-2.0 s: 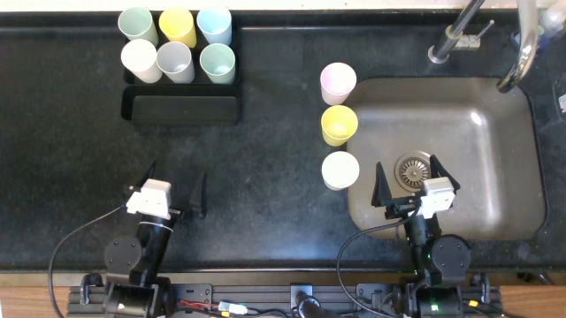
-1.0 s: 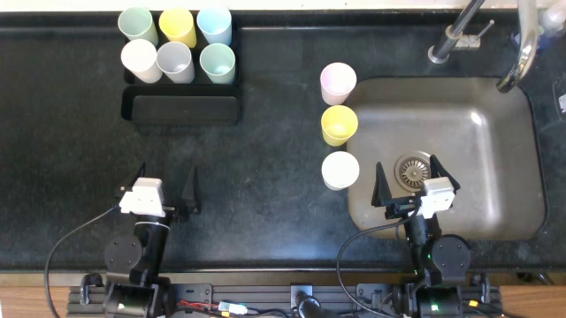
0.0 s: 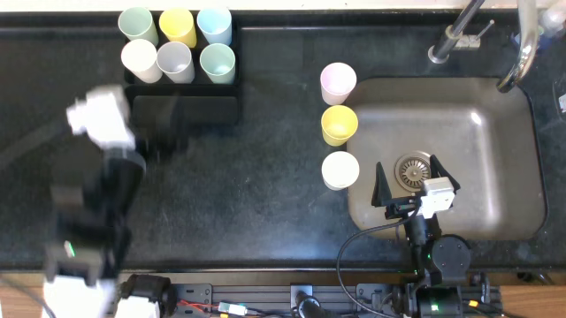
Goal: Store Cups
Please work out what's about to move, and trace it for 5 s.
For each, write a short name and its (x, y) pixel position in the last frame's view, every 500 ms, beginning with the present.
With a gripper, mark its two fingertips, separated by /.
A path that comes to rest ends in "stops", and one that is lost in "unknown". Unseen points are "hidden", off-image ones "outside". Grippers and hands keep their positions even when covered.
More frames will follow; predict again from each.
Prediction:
pink cup: (338, 83) (338, 83) (338, 83) (336, 84) (338, 83) (254, 64) (140, 48) (140, 65) (139, 82) (137, 95) (134, 97)
robot's left gripper: (124, 90)/(176, 88) (248, 11)/(299, 7) (294, 61)/(338, 56) (308, 80)/(326, 78) (323, 77)/(323, 77) (246, 32)/(246, 32) (89, 72)/(89, 72) (110, 88)/(110, 88) (118, 92)/(118, 92) (116, 93)/(121, 90) (115, 63)/(145, 45)

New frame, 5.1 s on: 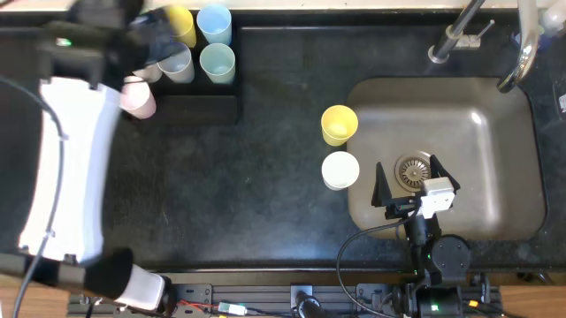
yellow cup: (339, 125) (339, 125) (339, 125) (341, 126) (280, 73) (195, 86) (177, 93) (176, 94) (175, 94) (172, 95) (168, 96)
robot's left gripper: (143, 41)/(179, 24) (295, 119)/(334, 113) (315, 129)/(346, 126) (325, 124)/(325, 124) (275, 76)/(275, 76) (173, 106)/(173, 106) (170, 102)/(170, 102) (171, 102)/(171, 102) (177, 104)/(177, 104) (175, 105)/(175, 105) (170, 107)/(169, 105)

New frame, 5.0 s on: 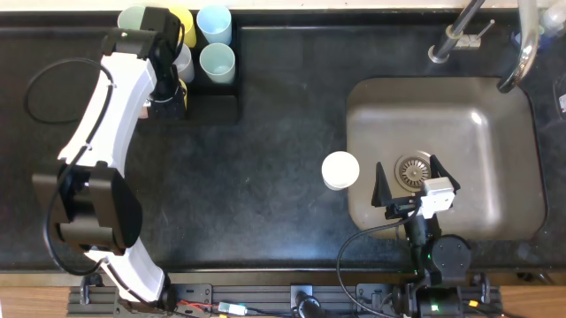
robot's left gripper: (170, 107)/(169, 105) (169, 111)/(167, 101) (104, 21)/(110, 3) (108, 82)/(160, 77) (135, 148)/(185, 157) (159, 159)/(204, 169) stops
robot's right gripper: (380, 164)/(430, 156) (380, 164)/(430, 156) (380, 164)/(430, 156) (380, 164)/(430, 156) (380, 164)/(430, 156) (380, 164)/(430, 156) (380, 164)/(430, 156) (380, 164)/(430, 156) (381, 160)/(430, 155) (377, 146)/(425, 148) (349, 175)/(393, 174)

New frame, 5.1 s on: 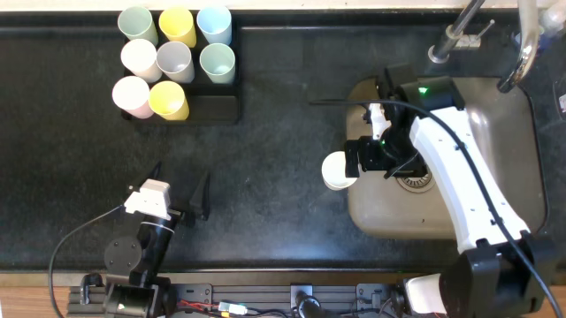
white cup: (341, 170) (341, 170) (341, 170) (338, 166) (290, 122) (247, 89) (229, 97) (227, 100) (225, 102) (221, 97) (219, 96)
robot's right gripper: (350, 176)/(394, 174) (356, 176)/(384, 173) (355, 169)/(371, 167) (355, 165)/(356, 165) (343, 148)/(343, 148) (259, 83)/(259, 83) (248, 93)/(248, 93) (246, 99)/(246, 99) (245, 102)/(245, 102) (231, 104)/(255, 99) (280, 46)/(331, 36)

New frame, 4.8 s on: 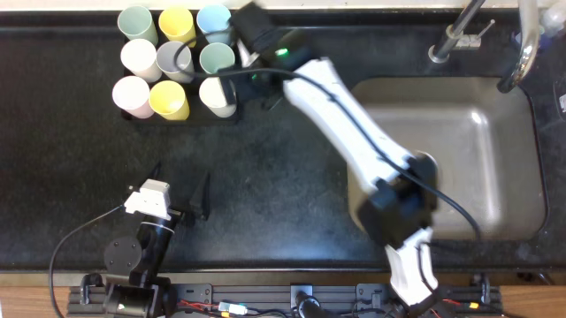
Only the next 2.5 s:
robot's right gripper: (231, 87)/(273, 75) (373, 68)/(430, 62) (399, 148)/(458, 143) (389, 154)/(442, 150) (385, 161)/(436, 158) (385, 161)/(436, 158)

